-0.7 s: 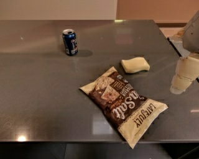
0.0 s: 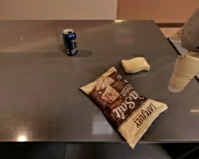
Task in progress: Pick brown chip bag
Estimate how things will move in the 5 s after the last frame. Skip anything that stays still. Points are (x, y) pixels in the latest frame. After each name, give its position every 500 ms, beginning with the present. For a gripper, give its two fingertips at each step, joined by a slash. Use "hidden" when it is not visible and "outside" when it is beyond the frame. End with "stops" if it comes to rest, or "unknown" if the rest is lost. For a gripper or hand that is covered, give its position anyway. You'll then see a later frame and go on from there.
brown chip bag: (123, 104) (123, 104) (123, 104) (123, 104) (123, 104) (123, 104) (123, 104) (122, 100) (124, 95) (128, 86) (135, 72)
robot gripper: (174, 91)/(173, 83) (156, 95)/(157, 86) (139, 98)/(142, 89) (129, 105)/(133, 95) (120, 116)/(126, 103) (116, 121)/(124, 108) (117, 118)/(125, 106) (121, 109)/(125, 103) (126, 101)/(129, 97) (132, 89)/(134, 86) (139, 73)/(142, 70)

